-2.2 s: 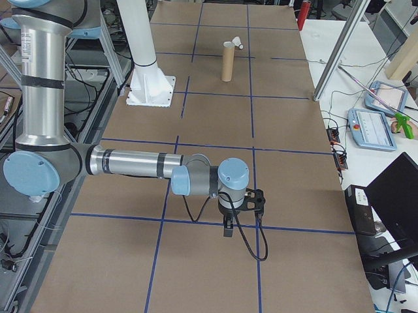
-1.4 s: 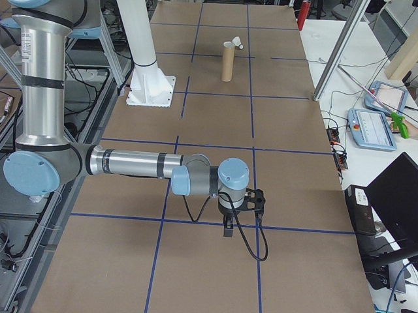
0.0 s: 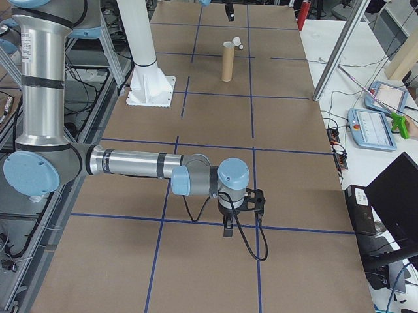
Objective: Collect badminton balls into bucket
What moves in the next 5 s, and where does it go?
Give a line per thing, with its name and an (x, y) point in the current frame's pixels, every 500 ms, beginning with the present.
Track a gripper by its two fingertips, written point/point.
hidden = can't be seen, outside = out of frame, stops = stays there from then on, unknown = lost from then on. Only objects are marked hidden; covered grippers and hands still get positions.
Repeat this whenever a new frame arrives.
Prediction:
white shuttlecock: (238, 43) (238, 43) (238, 43) (238, 43) (238, 43) (238, 43) (238, 43) (237, 37) (235, 29) (234, 22) (233, 16)
right gripper: (232, 21)/(231, 18) (232, 30)/(232, 27) (235, 34)/(234, 31) (237, 37)/(236, 34) (239, 41)/(238, 37) (239, 41)/(238, 38) (238, 42)/(238, 39) (237, 35)/(237, 33) (236, 28)/(236, 25) (235, 21)/(235, 18) outside

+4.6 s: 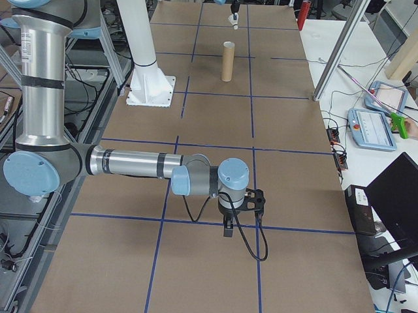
white shuttlecock: (234, 21) (233, 15) (233, 9) (233, 3) (242, 2) (251, 2) (249, 3) (241, 5) (234, 8) (231, 17) (228, 25)
right gripper: (235, 20)/(234, 17) outside outside outside outside outside outside outside (233, 7)/(235, 5) (229, 17)/(232, 14) (225, 27)/(229, 23)

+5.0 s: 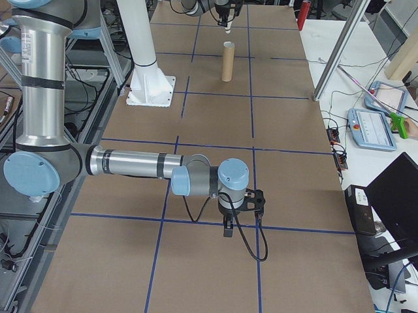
white shuttlecock: (228, 25) (232, 29) (232, 32) (232, 35) (231, 40) (229, 45) stops
right gripper: (225, 27)/(229, 23) (228, 31)/(233, 27) (228, 34)/(233, 30) (227, 36)/(233, 33) (226, 40)/(231, 36) (226, 42)/(229, 37) (234, 35)/(238, 30) (250, 21)/(253, 17) (258, 14)/(260, 10) outside outside

